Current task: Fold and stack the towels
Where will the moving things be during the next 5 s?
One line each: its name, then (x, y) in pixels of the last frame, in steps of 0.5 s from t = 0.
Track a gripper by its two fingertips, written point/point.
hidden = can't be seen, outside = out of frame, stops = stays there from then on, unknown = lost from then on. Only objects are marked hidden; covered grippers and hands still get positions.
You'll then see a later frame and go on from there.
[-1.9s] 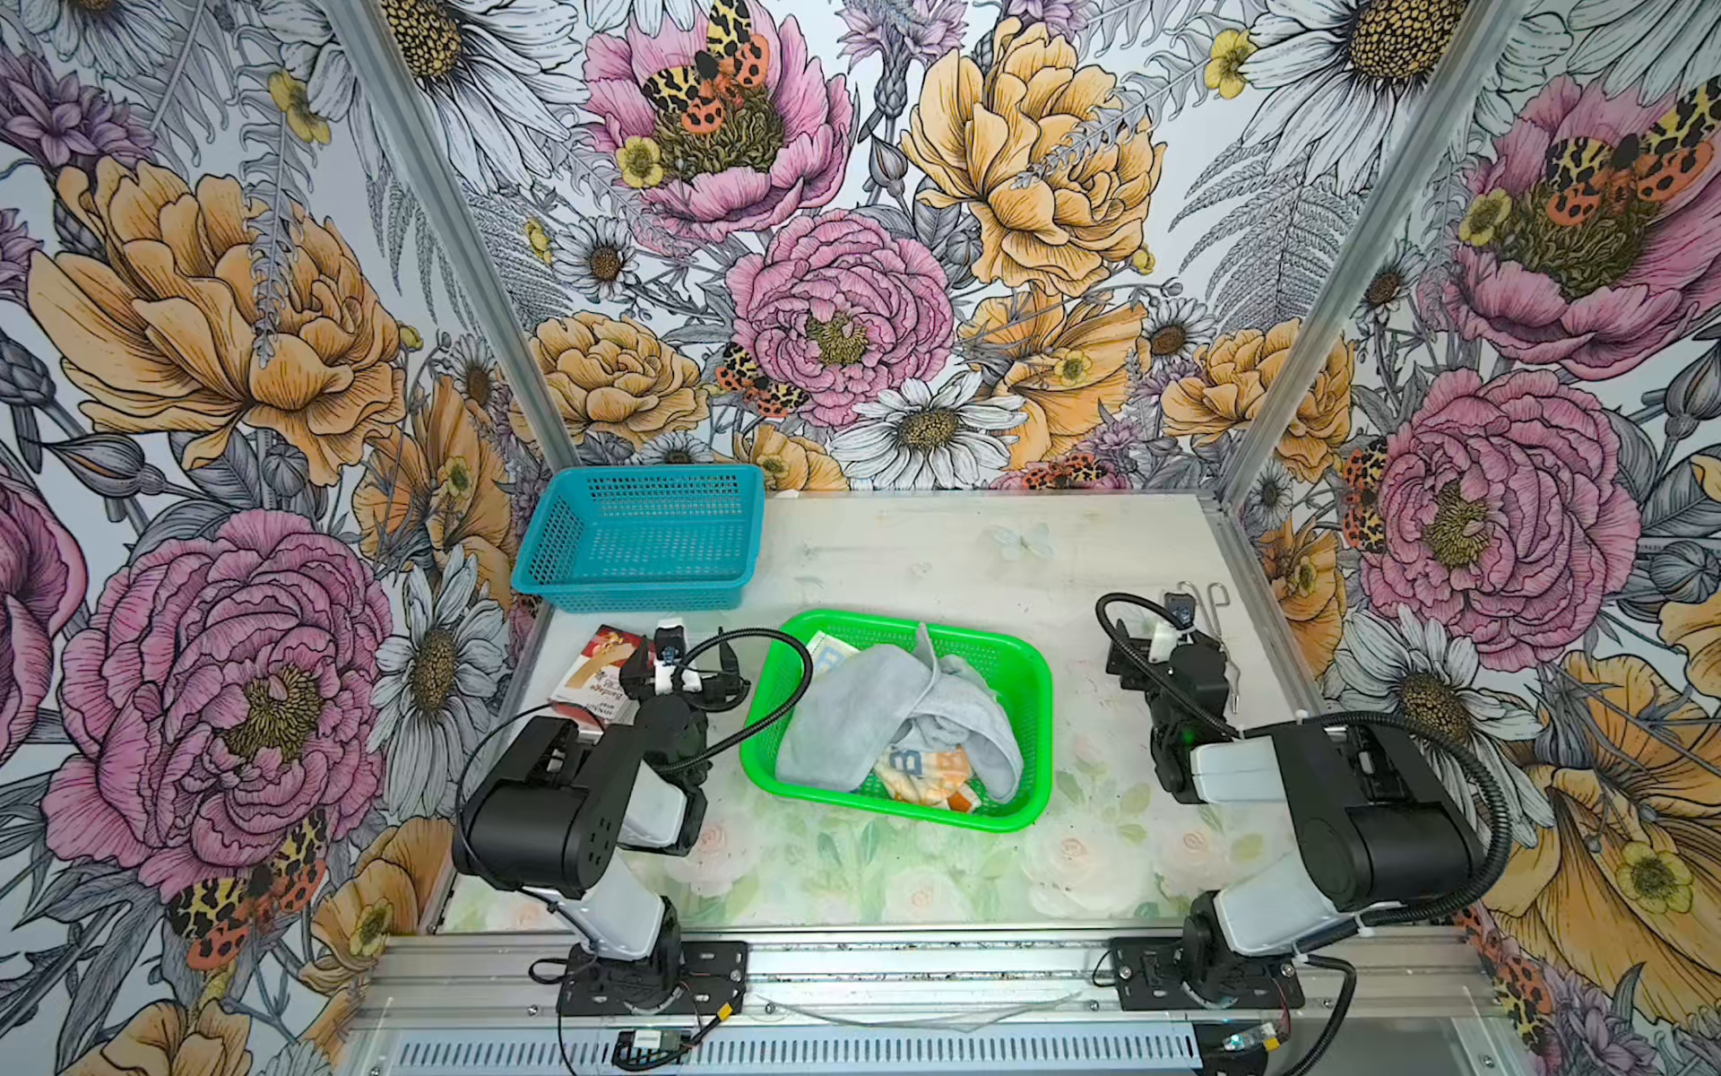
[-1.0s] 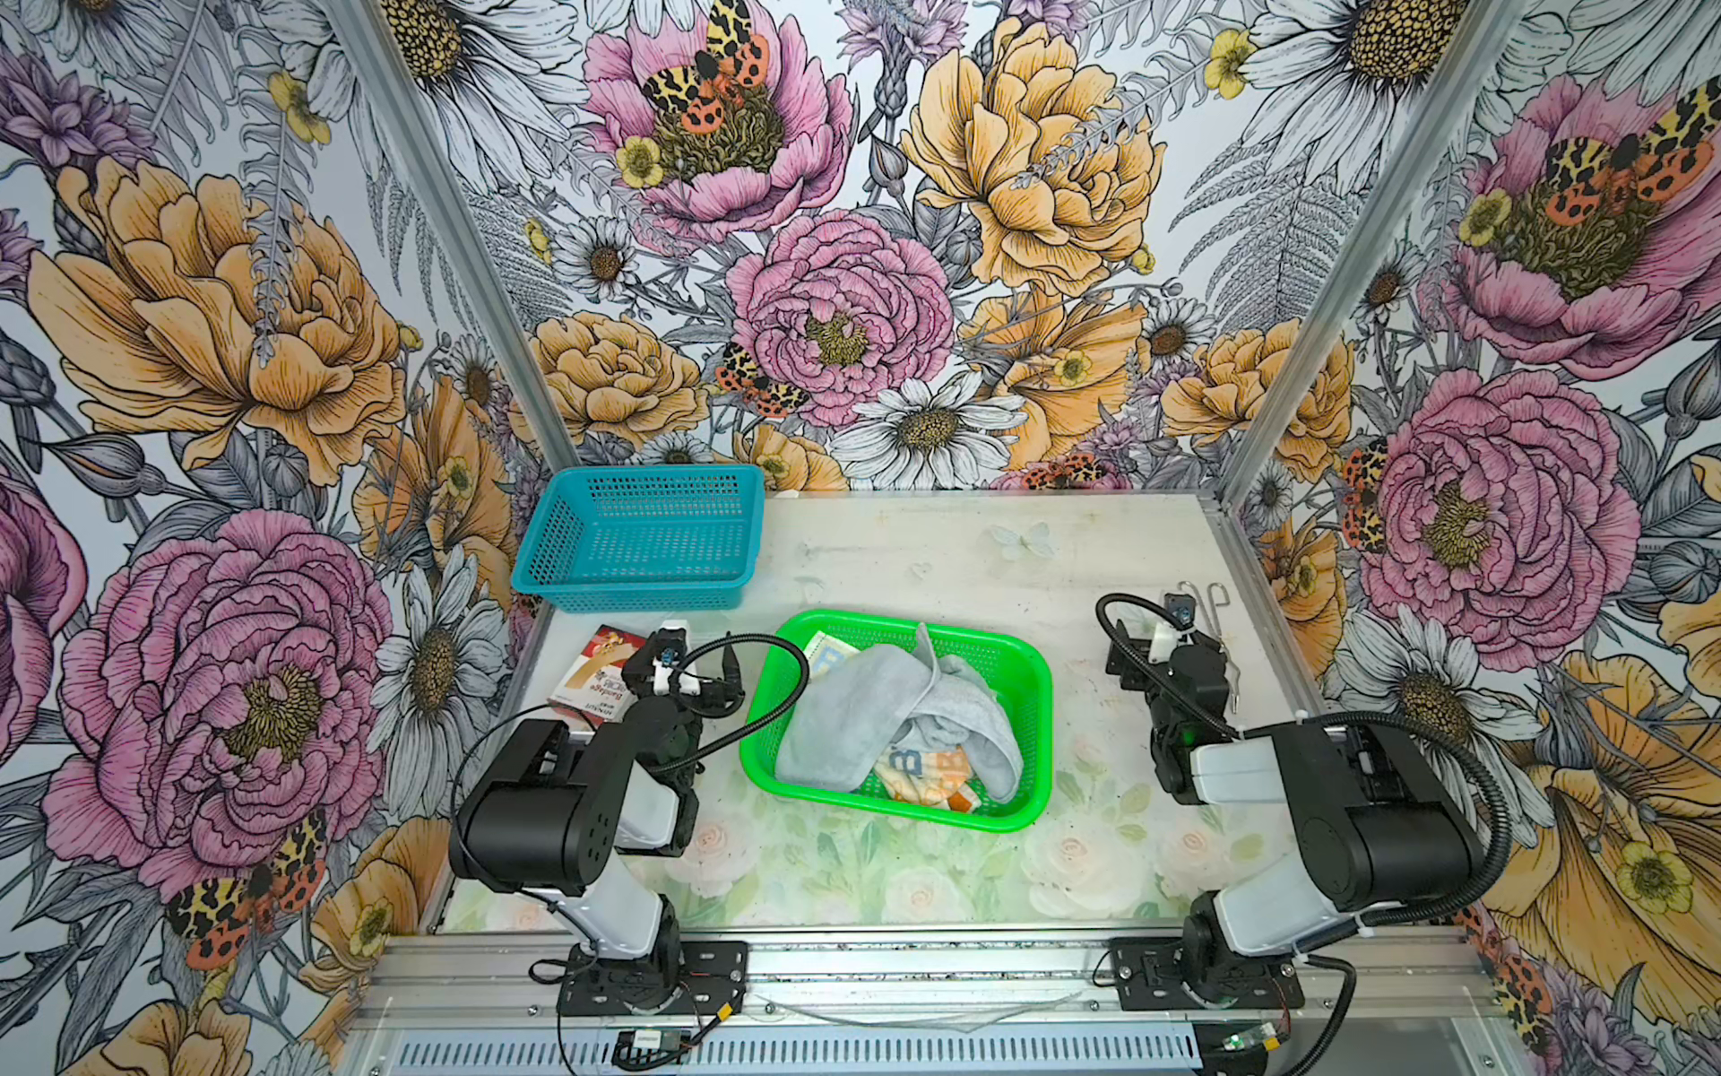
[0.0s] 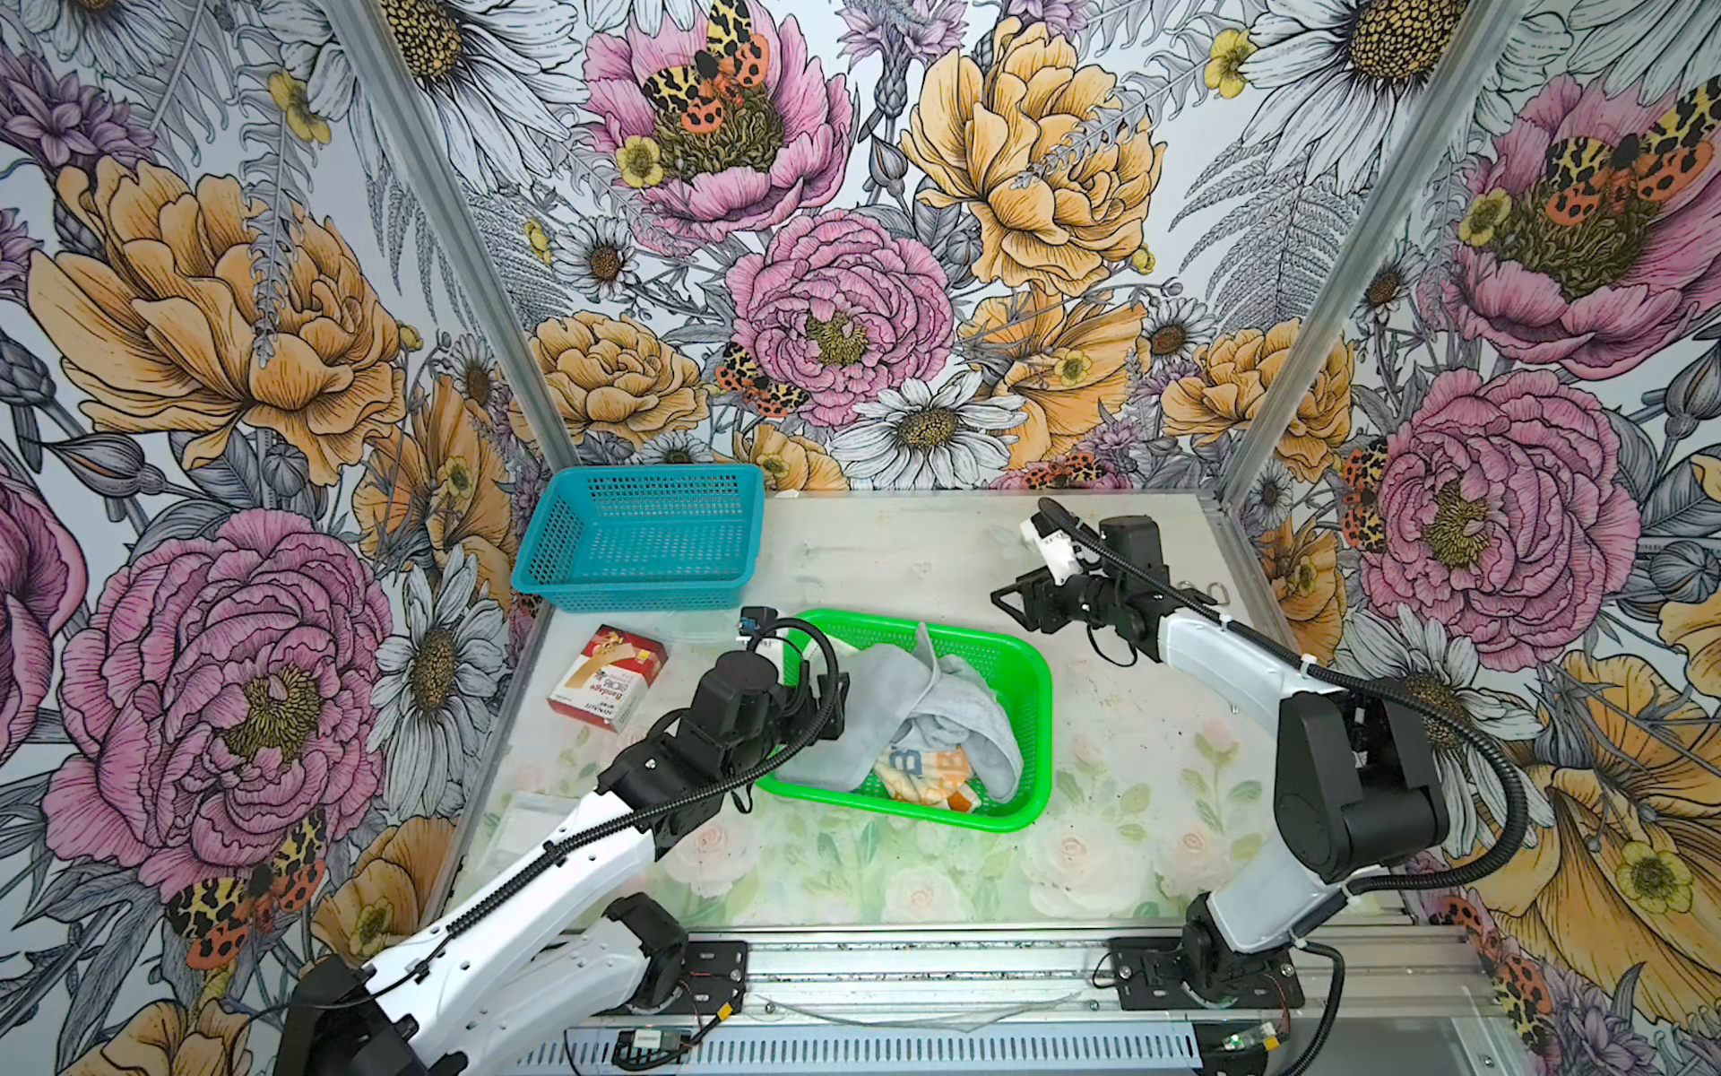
green plastic basket: (898, 718) (898, 722) (893, 706) (912, 670) (1045, 605) (1149, 562) (1150, 545) stops
grey towel: (895, 713) (898, 717) (898, 702) (920, 669) (1049, 607) (1152, 565) (1150, 550) (1137, 549) stops
cream towel with printed letters: (904, 737) (901, 741) (890, 726) (906, 688) (1040, 617) (1135, 575) (1136, 561) stops
metal tongs: (1207, 621) (1207, 621) (1207, 621) (1207, 621) (1207, 621) (1221, 656) stops
left gripper: (804, 659)/(847, 675) (816, 661)/(853, 681) (817, 662)/(855, 683) (820, 658)/(861, 678) (841, 650)/(877, 671) (863, 627)/(900, 651) (882, 629)/(918, 653) (880, 627)/(917, 651) (870, 636)/(915, 653) (878, 649)/(921, 668) (879, 648)/(922, 664)
right gripper: (992, 597)/(1025, 573) (978, 638)/(1006, 615) (982, 655)/(997, 644) (1021, 655)/(1027, 649) (1152, 631)/(1157, 626) (1250, 601)/(1255, 596) (1243, 590)/(1248, 585) (1230, 584)/(1238, 572) (1196, 544)/(1209, 528) (1180, 545)/(1198, 529) (1165, 544)/(1189, 527)

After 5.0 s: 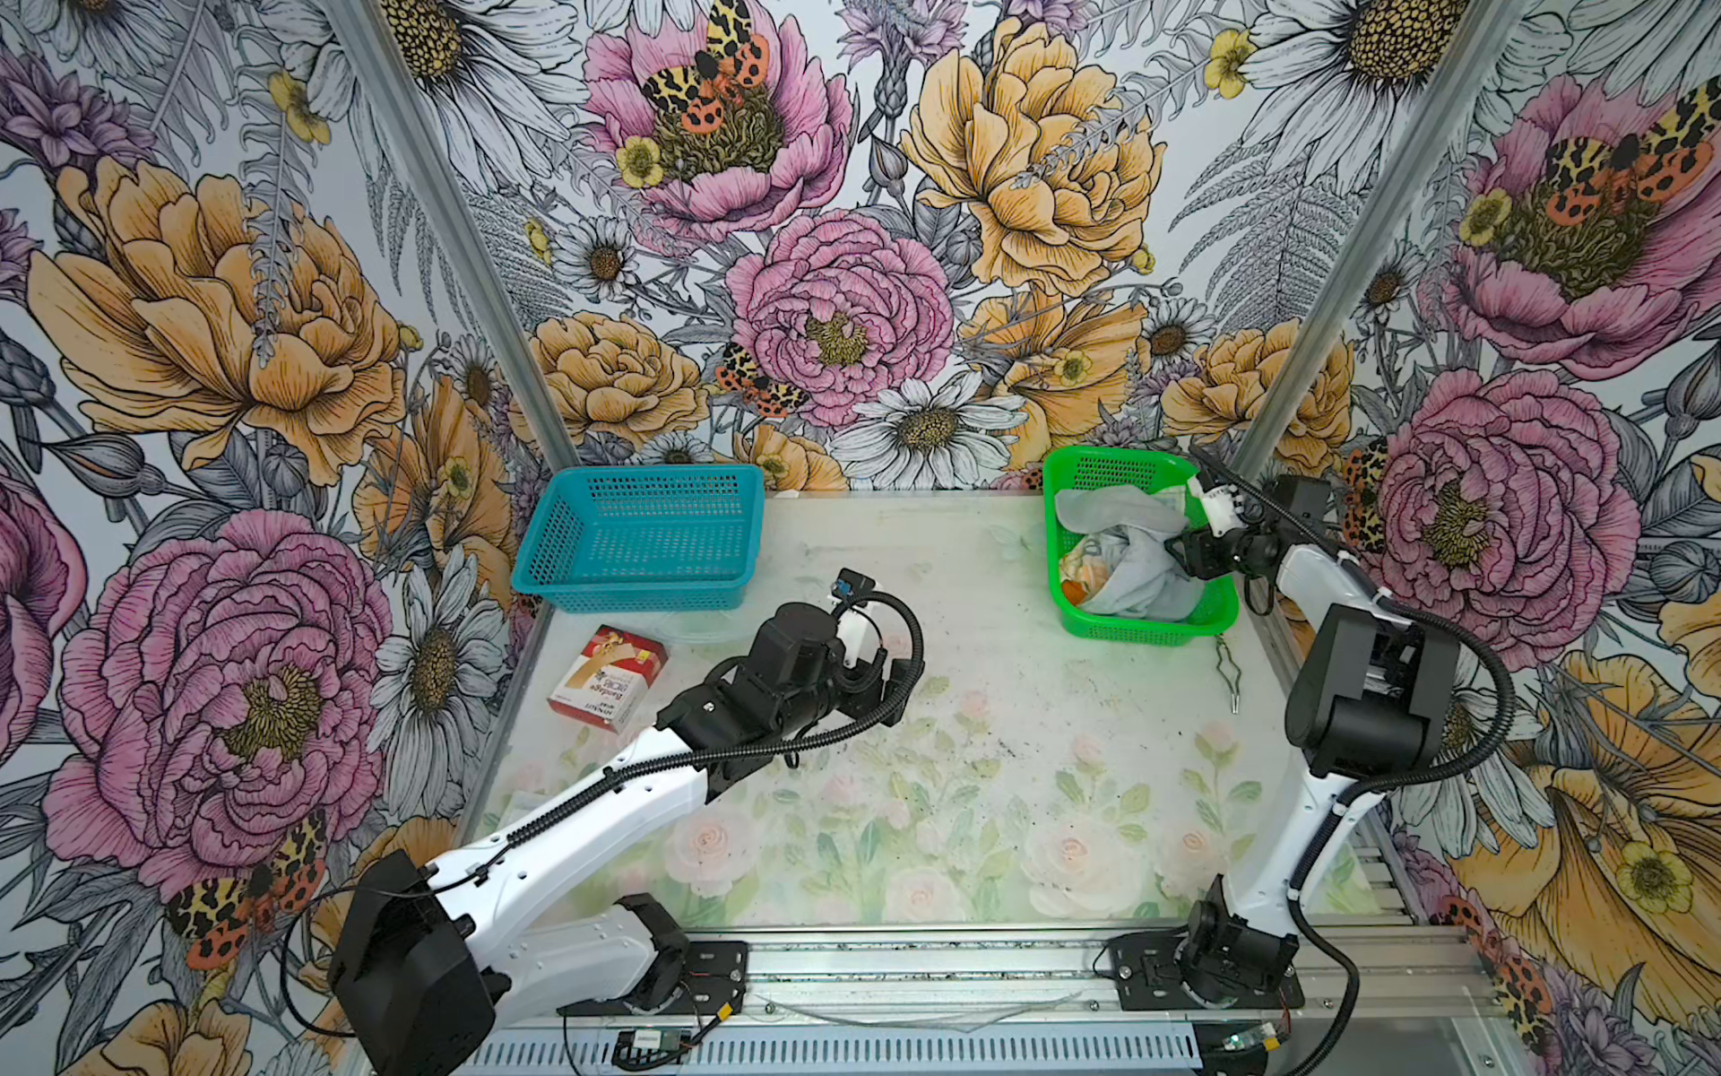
grey towel: (1135, 549) (1135, 549) (1135, 549) (1135, 549) (1135, 549) (1132, 549) (1122, 489) (1062, 385) (891, 564) (910, 667) (928, 697)
left gripper: (879, 648)/(922, 664) (879, 643)/(922, 659) (855, 654)/(904, 662) (869, 640)/(906, 656) (874, 638)/(909, 656) (874, 638)/(909, 656) (843, 639)/(885, 647) (804, 633)/(854, 632) (786, 668)/(837, 670) (822, 686)/(860, 702) (823, 673)/(853, 697)
right gripper: (1164, 543)/(1189, 527) (1170, 546)/(1189, 530) (1159, 514)/(1183, 498) (1178, 516)/(1202, 543) (1151, 546)/(1178, 573) (1151, 543)/(1170, 565) (1114, 422)/(1126, 435) (1061, 276)/(1069, 281) (971, 517)/(979, 513) (982, 675)/(1003, 663) (1000, 720)/(1029, 708)

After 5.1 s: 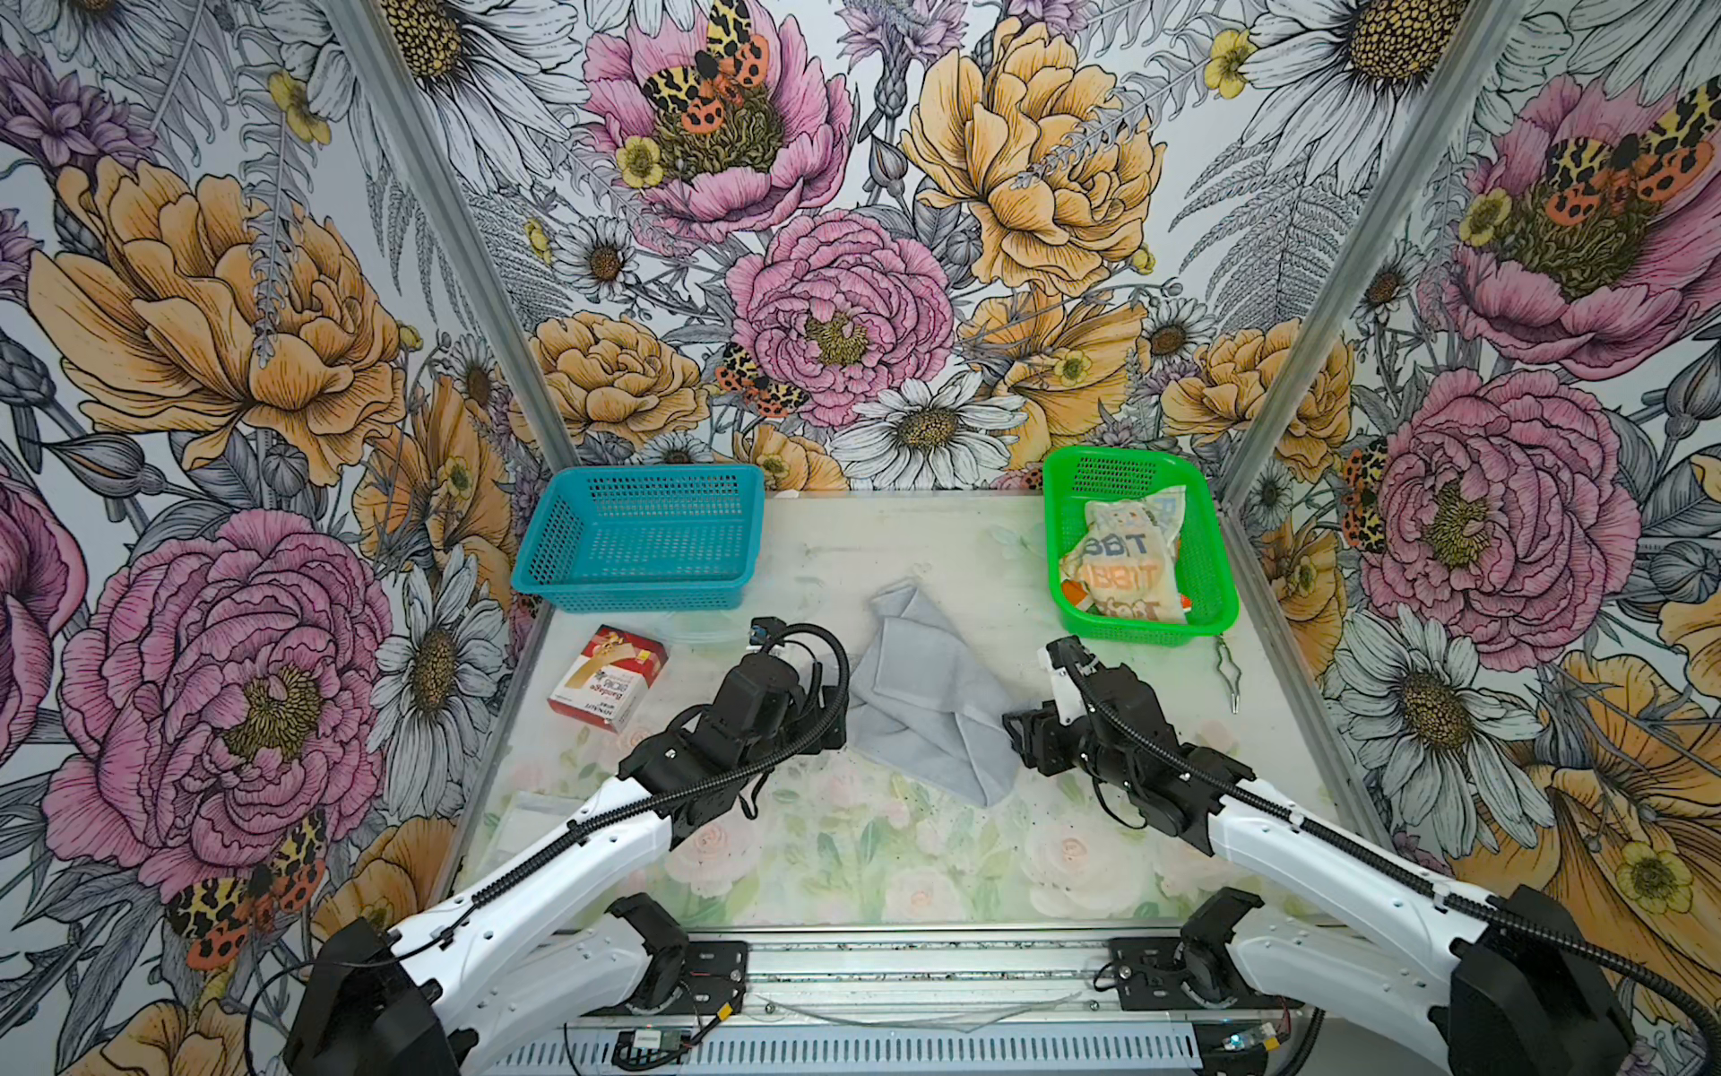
left gripper: (817, 667)/(847, 691) (847, 678)/(867, 703) (877, 664)/(893, 689) (892, 649)/(907, 672) (881, 655)/(895, 676) (886, 659)/(900, 680) (890, 665)/(903, 686) (888, 668)/(901, 690) (889, 663)/(902, 683) (884, 665)/(897, 682) (874, 675)/(886, 689)
right gripper: (1003, 718)/(1033, 707) (1025, 741)/(1051, 734) (1033, 761)/(1054, 807) (1042, 757)/(1059, 801) (1053, 734)/(1064, 774) (1057, 722)/(1069, 765) (1051, 724)/(1064, 766) (1047, 724)/(1061, 765) (1044, 724)/(1058, 764) (1040, 720)/(1055, 761) (1035, 714)/(1051, 755)

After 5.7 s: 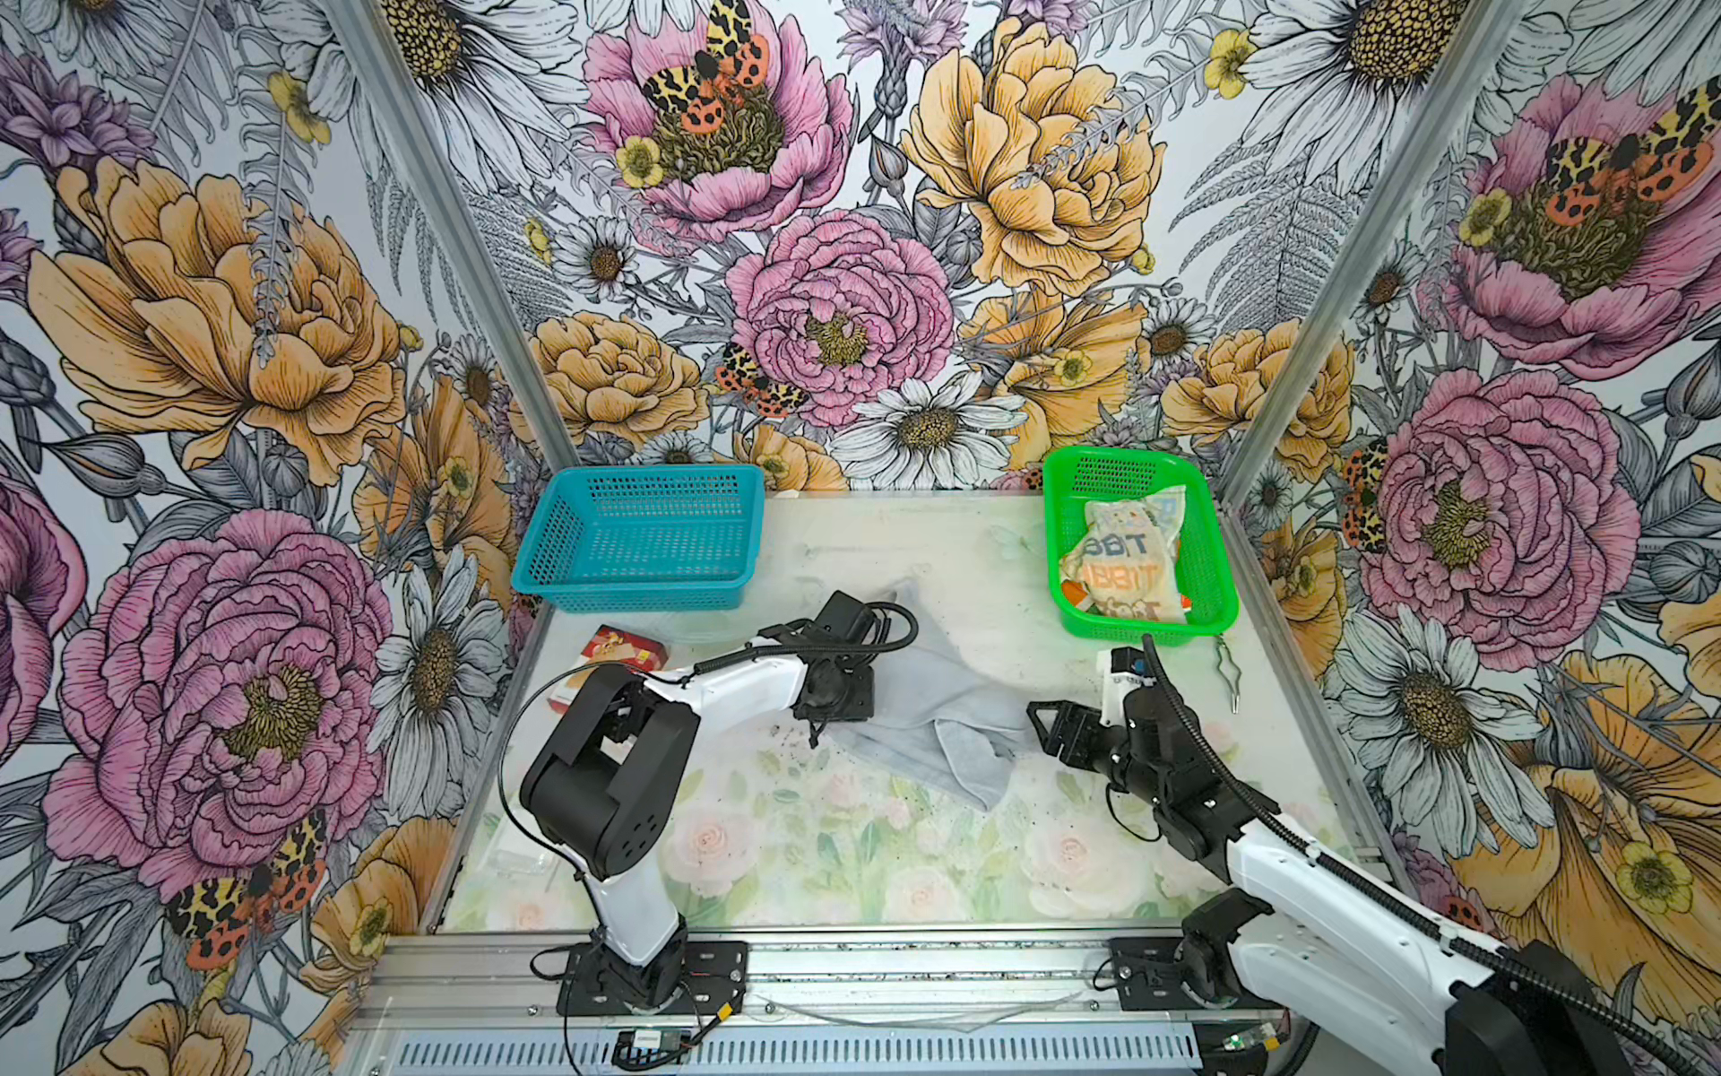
left gripper: (860, 689)/(871, 699) (869, 691)/(877, 697) (863, 683)/(869, 689) (826, 697)/(831, 702) stops
right gripper: (1027, 705)/(1046, 748) (1030, 705)/(1049, 748) (1033, 713)/(1051, 753) (1015, 719)/(1036, 754) (1017, 745)/(1039, 773) (1027, 758)/(1048, 783) (1026, 742)/(1043, 768) stops

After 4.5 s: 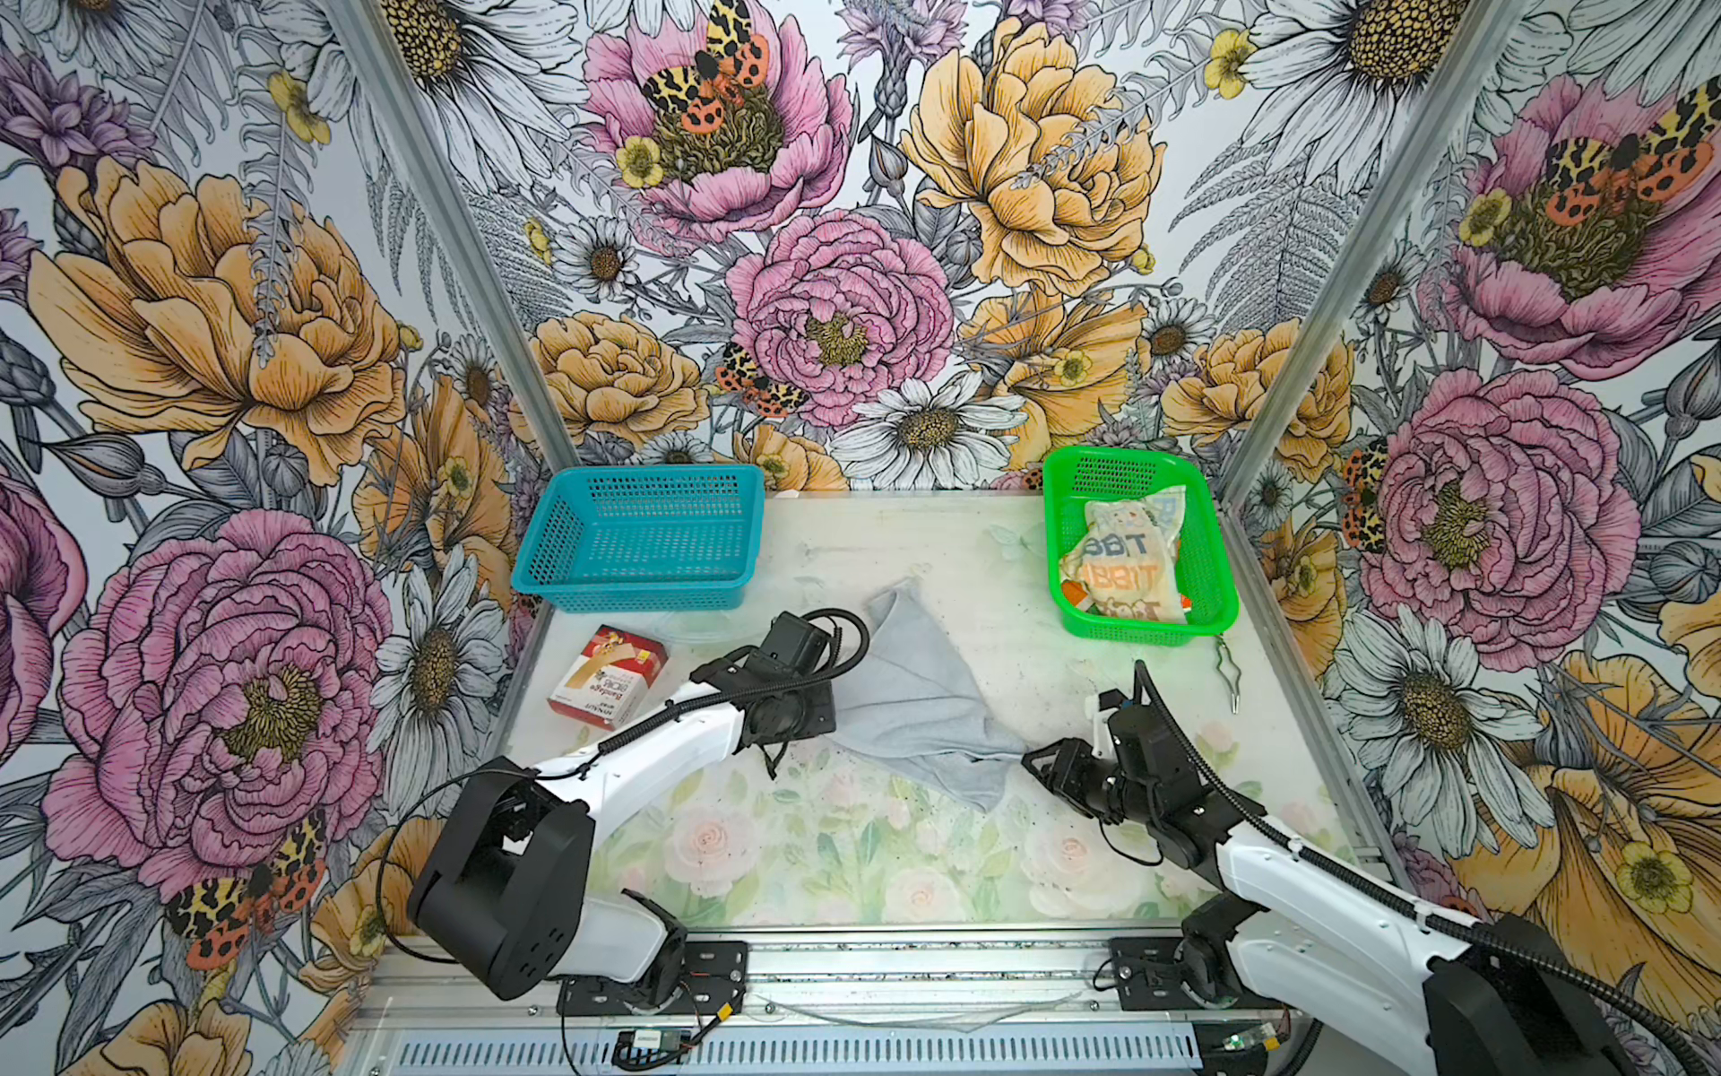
grey towel: (914, 699) (914, 699) (914, 699) (914, 699) (916, 692) (936, 592) (951, 495) (934, 503) (908, 432) (887, 413) (869, 605)
left gripper: (828, 707)/(834, 713) (828, 707)/(834, 713) (828, 707)/(834, 713) (828, 710)/(834, 716) (821, 651)/(826, 656) (809, 472)/(816, 477) (792, 311)/(800, 316) (770, 273)/(778, 278) (754, 245)/(762, 251) (770, 382)/(777, 387) (806, 726)/(812, 732)
right gripper: (1022, 759)/(1035, 772) (1022, 746)/(1035, 762) (1022, 734)/(1033, 751) (1025, 740)/(1030, 748) (1023, 658)/(1027, 664) (1084, 459)/(1086, 465) (1149, 278)/(1150, 287) (1107, 222)/(1108, 231) (1071, 213)/(1073, 222) (1079, 335)/(1082, 344) (1014, 650)/(1020, 656)

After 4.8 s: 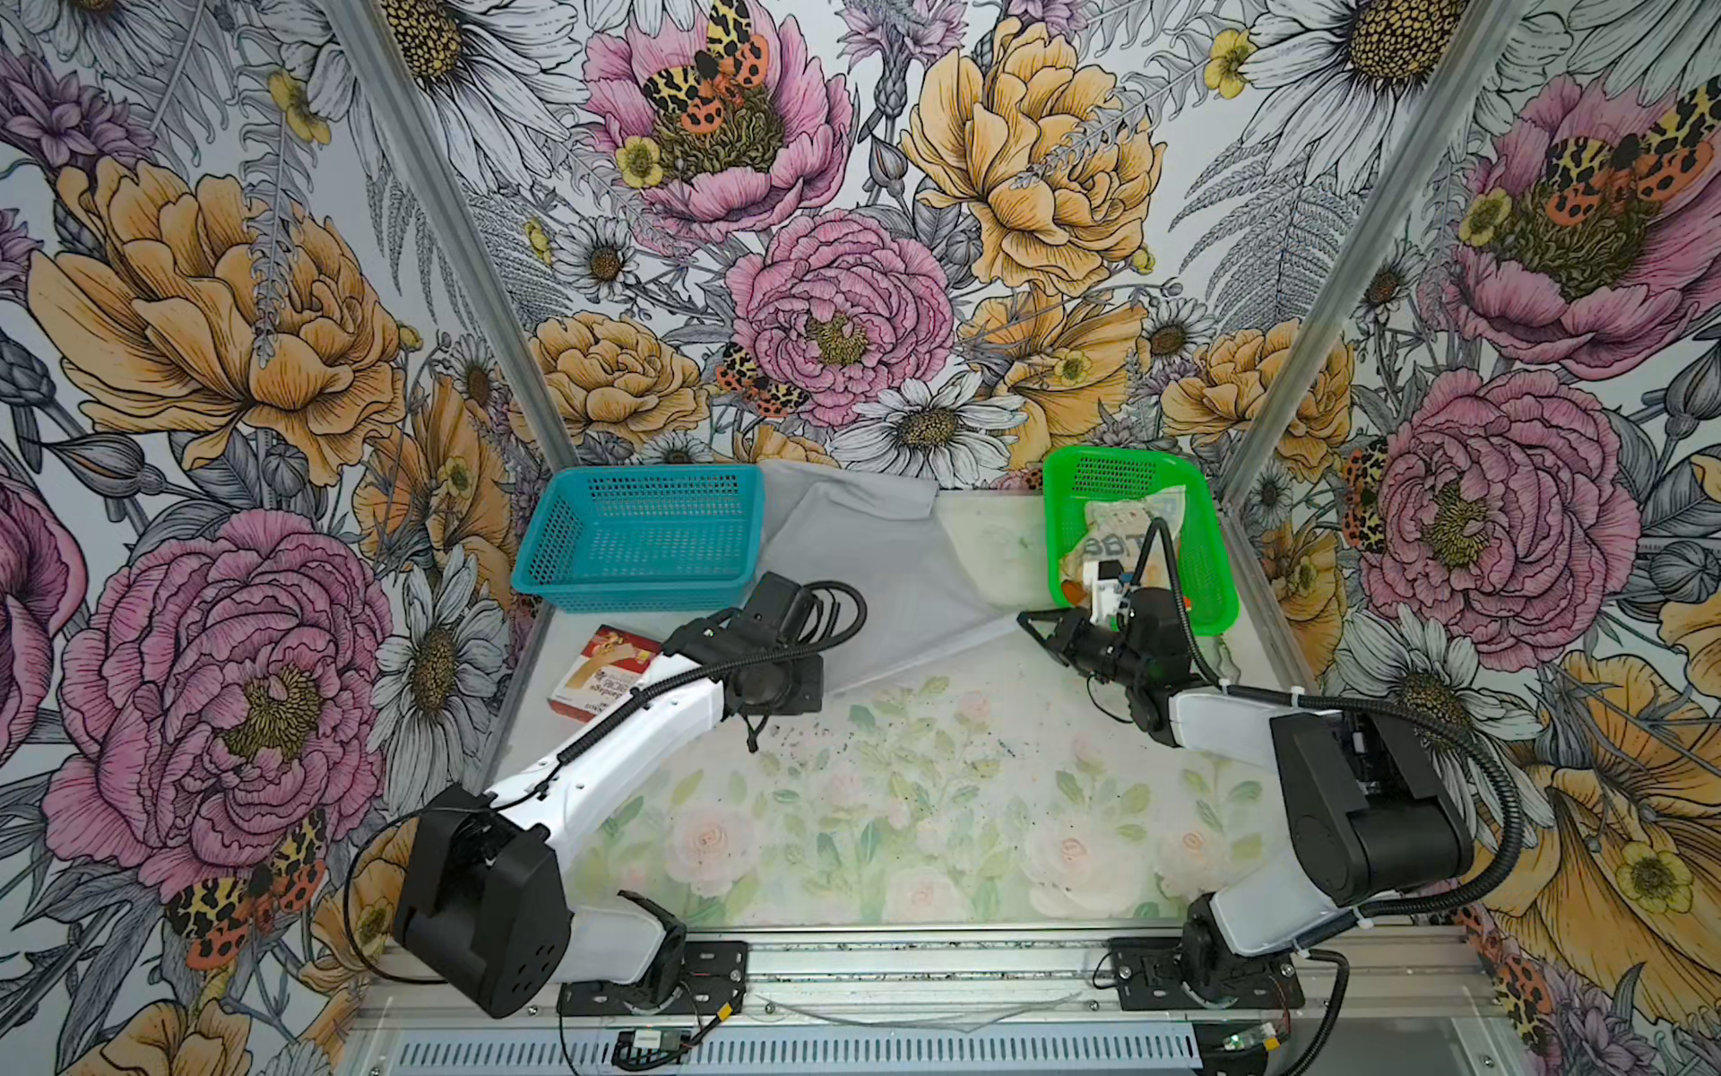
grey towel: (871, 581) (866, 640) (894, 655) (904, 675) (909, 689) (909, 705) (909, 705) (909, 705) (908, 704) (901, 707) (895, 721)
left gripper: (815, 689)/(820, 694) (793, 783)/(799, 788) (811, 798)/(816, 803) (828, 831)/(834, 837) (828, 855)/(834, 861) (820, 866)/(831, 888) (853, 847)/(864, 876) (827, 877)/(832, 904) (834, 881)/(839, 904) (830, 911)/(833, 919) (817, 936)/(820, 944)
right gripper: (1016, 616)/(1022, 621) (1011, 702)/(1016, 707) (1056, 768)/(1059, 773) (1073, 794)/(1076, 802) (1081, 829)/(1084, 834) (1089, 823)/(1111, 855) (1070, 831)/(1097, 858) (1050, 849)/(1073, 870) (1038, 845)/(1057, 866) (1045, 871)/(1053, 881) (1059, 874)/(1068, 885)

